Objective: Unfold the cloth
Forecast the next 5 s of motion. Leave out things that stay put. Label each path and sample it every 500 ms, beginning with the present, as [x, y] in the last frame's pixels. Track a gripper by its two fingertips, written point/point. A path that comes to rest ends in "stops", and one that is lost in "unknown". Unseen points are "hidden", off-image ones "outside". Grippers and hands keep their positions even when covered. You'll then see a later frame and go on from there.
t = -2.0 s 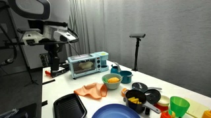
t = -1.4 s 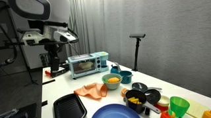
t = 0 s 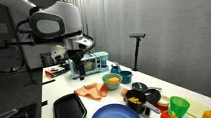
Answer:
orange cloth: [92, 90] [92, 90] [92, 90] [92, 90] [92, 90] [92, 90] [93, 88] [93, 84] [93, 79] [93, 74] [95, 68]
gripper: [82, 79]/[78, 72] [93, 87]/[88, 79] [97, 94]/[91, 86] [98, 101]/[93, 92] [99, 96]/[95, 91] [98, 93]/[97, 92] [99, 87]/[99, 87] [93, 68]/[93, 68] [92, 61]/[92, 61] [93, 59]/[93, 59] [88, 51]/[88, 51]

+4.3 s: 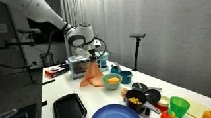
orange cloth: [93, 76] [95, 70] [97, 64] [99, 62] [106, 66] [110, 68] [108, 73] [103, 79] [98, 85] [94, 89] [92, 92]
gripper: [93, 62]/[93, 62] [91, 52]/[90, 52] [89, 44]/[89, 44] [97, 39]/[97, 39] [107, 40]/[107, 40] [111, 41]/[111, 41] [108, 50]/[108, 50] [103, 58]/[103, 58] [98, 61]/[98, 61] [92, 69]/[91, 69] [90, 76]/[89, 75]

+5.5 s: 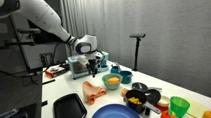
orange cloth: [92, 93] [92, 93] [92, 93] [92, 93] [92, 93] [89, 90] [76, 88] [69, 88] [72, 84] [81, 75] [84, 70]
gripper: [94, 77]/[90, 74] [101, 82]/[94, 77] [103, 89]/[96, 84] [100, 91]/[95, 87] [99, 90]/[97, 89] [84, 81]/[84, 80] [65, 75]/[65, 75] [58, 80]/[58, 80] [73, 70]/[73, 70] [82, 58]/[81, 58] [84, 50]/[84, 50]

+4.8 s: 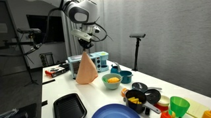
orange cloth: [86, 70] [80, 69] [73, 68] [73, 70] [97, 86] [96, 88] [97, 80] [101, 68] [95, 73] [90, 82] [88, 85]
gripper: [85, 52]/[85, 52] [83, 48]/[82, 48] [72, 45]/[72, 45] [78, 44]/[78, 44] [98, 72]/[98, 72] [100, 81]/[99, 81] [101, 61]/[101, 61] [100, 49]/[100, 48] [88, 66]/[88, 65] [77, 80]/[75, 78] [76, 82]/[67, 77]

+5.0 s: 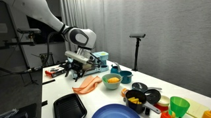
orange cloth: [88, 85] [88, 85] [88, 85] [88, 85] [88, 85] [88, 85] [89, 86] [91, 87] [94, 92] [96, 93] [96, 93]
gripper: [76, 82]/[67, 77] [91, 78]/[81, 75] [99, 82]/[89, 80] [100, 89]/[91, 87] [102, 87]/[94, 85] [102, 87]/[94, 85] [103, 88]/[99, 87] [105, 89]/[105, 89] [108, 97]/[107, 97] [103, 98]/[99, 96] [98, 89]/[92, 85]

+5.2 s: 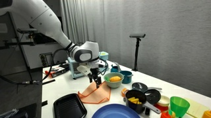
orange cloth: [96, 93] [96, 93] [96, 93] [96, 93] [96, 92] [94, 90] [93, 90] [92, 89] [78, 93] [53, 99] [44, 107]
gripper: [98, 88]/[91, 83] [101, 86]/[95, 81] [102, 87]/[96, 82] [101, 87]/[98, 84] [98, 84]/[98, 84] [93, 77]/[93, 77] [85, 77]/[85, 77] [77, 83]/[77, 83] [72, 76]/[72, 76] [51, 81]/[50, 81] [25, 93]/[17, 90]

